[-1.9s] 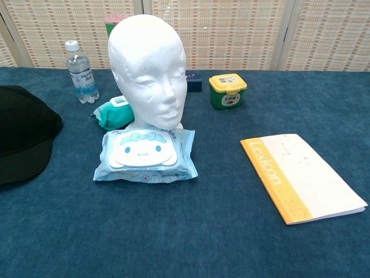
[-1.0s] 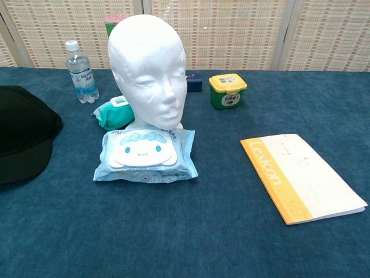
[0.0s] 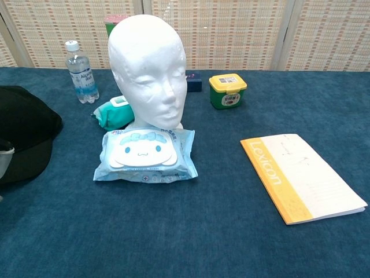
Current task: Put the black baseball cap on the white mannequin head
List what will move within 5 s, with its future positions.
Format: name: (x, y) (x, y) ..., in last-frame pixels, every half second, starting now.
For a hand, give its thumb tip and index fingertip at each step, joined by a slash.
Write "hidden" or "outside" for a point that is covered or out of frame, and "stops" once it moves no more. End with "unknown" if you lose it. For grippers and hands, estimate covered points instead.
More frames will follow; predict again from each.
black baseball cap: (14, 133) (14, 133) (14, 133) (14, 133) (14, 133) (14, 130) (14, 120) (15, 104) (15, 93) (16, 88) (14, 86)
left robot hand: (1, 199)/(0, 177) (5, 194)/(0, 174) (5, 190)/(0, 172) (5, 190)/(0, 172) (2, 190)/(0, 173) (2, 185)/(0, 168) (1, 169)/(0, 151) (0, 138)/(0, 121) outside outside outside

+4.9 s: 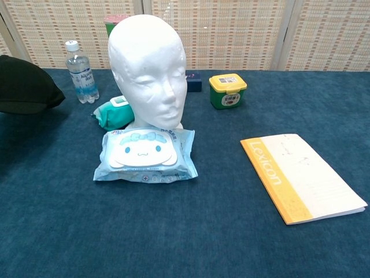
black baseball cap: (15, 86) (8, 85) (9, 75) (26, 46) (60, 10) (116, 0) (147, 10) (149, 31) (150, 53) (150, 57) (150, 57)
left robot hand: outside outside outside outside outside outside (150, 8)/(148, 0) (136, 57)/(137, 48) (118, 82)/(137, 46) (84, 105)/(110, 28) outside

